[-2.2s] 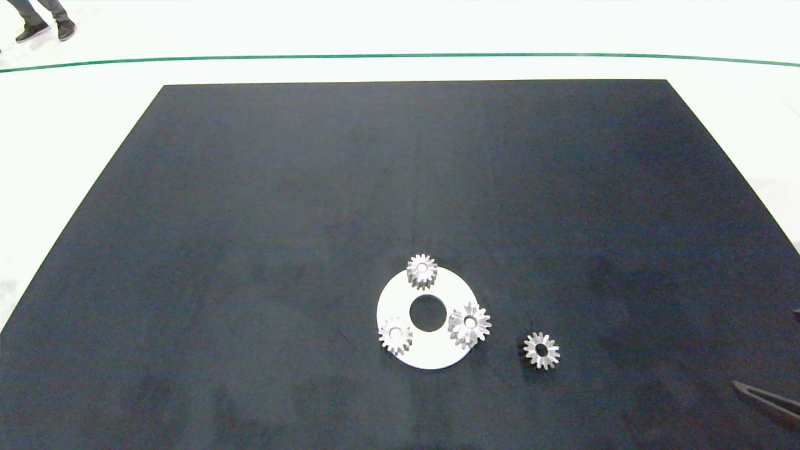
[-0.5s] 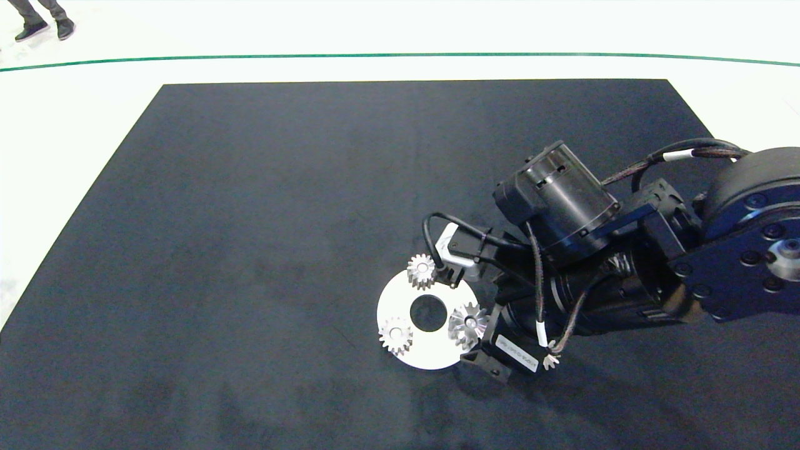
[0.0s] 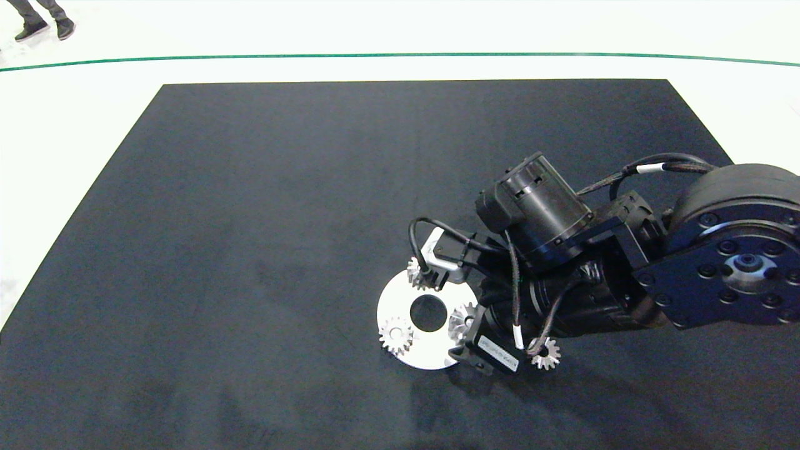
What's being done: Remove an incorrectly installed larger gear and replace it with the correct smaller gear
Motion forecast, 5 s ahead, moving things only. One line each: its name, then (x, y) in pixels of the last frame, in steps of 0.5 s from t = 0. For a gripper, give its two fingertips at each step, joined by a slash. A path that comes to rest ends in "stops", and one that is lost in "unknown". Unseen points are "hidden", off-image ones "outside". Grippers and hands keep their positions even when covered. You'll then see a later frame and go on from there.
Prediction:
larger silver gear: (470, 324) (470, 324) (470, 325) (470, 326) (473, 331) (473, 323) (504, 299) (534, 283) (544, 288) stops
robot's right gripper: (452, 344)/(479, 285) (448, 339)/(471, 291) (454, 340)/(471, 303) (460, 338)/(472, 312) (468, 339)/(475, 323) (468, 327)/(474, 314) (483, 302)/(490, 289) (530, 288)/(538, 278) (519, 312)/(558, 263) (547, 331)/(587, 275) (560, 375)/(597, 307)

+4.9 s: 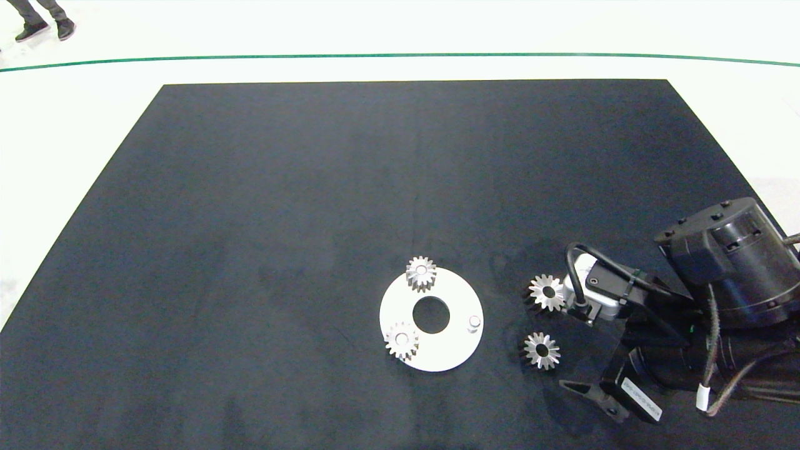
small silver gear: (540, 350) (540, 350) (540, 350) (540, 350) (540, 350) (540, 350) (536, 343) (508, 325) (474, 304) (474, 314) (471, 315)
robot's right gripper: (563, 376)/(600, 308) (528, 382)/(565, 317) (520, 383)/(554, 324) (518, 366)/(548, 323) (521, 365)/(545, 330) (525, 359)/(542, 334) (526, 352)/(538, 332) (508, 319)/(521, 297) (464, 311)/(477, 290) (463, 322)/(476, 302) (460, 323)/(473, 303)

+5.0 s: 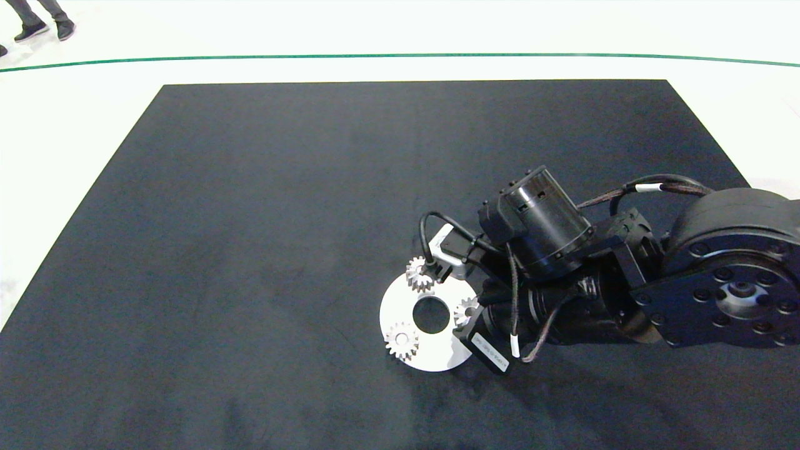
robot's right gripper: (460, 323)/(473, 303) (463, 321)/(475, 301) (447, 343)/(488, 282) (447, 337)/(489, 276) (464, 315)/(510, 258) (467, 314)/(513, 258) (464, 314)/(511, 258) (466, 312)/(513, 256) (475, 314)/(522, 258) (481, 319)/(528, 264) (478, 312)/(526, 258)

